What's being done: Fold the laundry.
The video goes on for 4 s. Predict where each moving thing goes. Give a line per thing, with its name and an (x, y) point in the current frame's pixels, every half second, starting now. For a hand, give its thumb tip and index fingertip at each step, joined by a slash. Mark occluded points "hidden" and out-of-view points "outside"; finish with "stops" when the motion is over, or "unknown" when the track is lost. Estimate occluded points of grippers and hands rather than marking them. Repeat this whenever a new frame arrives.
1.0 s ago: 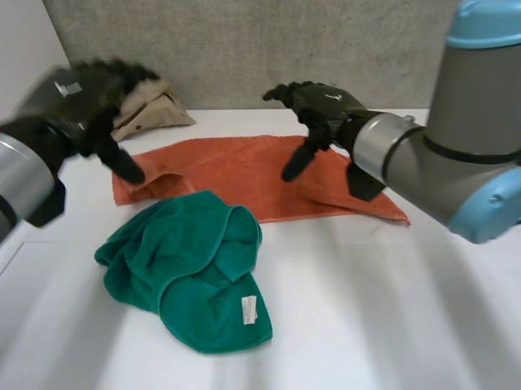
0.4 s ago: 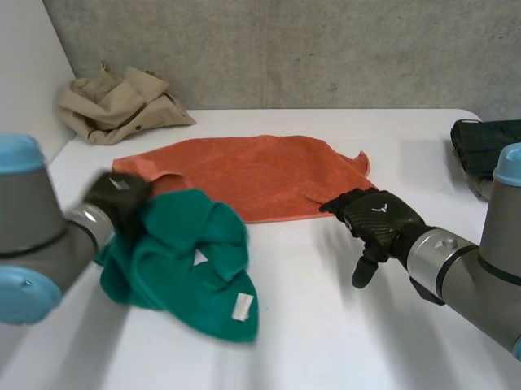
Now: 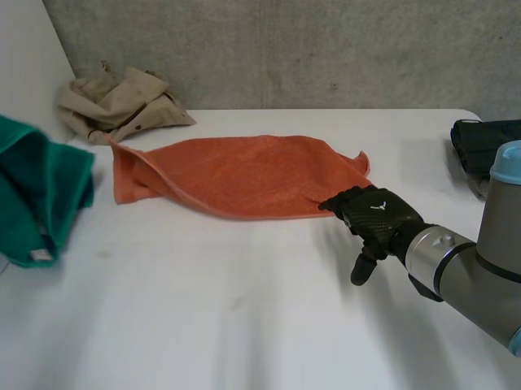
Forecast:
green towel: (37, 190) (45, 216) stops
orange towel: (255, 177) (255, 179) (256, 176) (231, 163) (210, 151) (225, 158) (286, 173) (289, 105) (288, 183)
left black-gloved robot hand: outside (82, 173)/(88, 106) (137, 180)/(148, 161) (137, 96)/(159, 79) (123, 26)/(152, 11) (80, 45)/(103, 31) (135, 163)/(137, 147) outside (129, 214)/(140, 196)
right black-gloved robot hand: (357, 282)/(320, 206) (370, 268)/(337, 195) (381, 279)/(349, 206) (344, 267)/(335, 199) (334, 239)/(341, 182) (417, 161)/(414, 141) (449, 167)/(435, 153) outside (449, 219)/(436, 202)

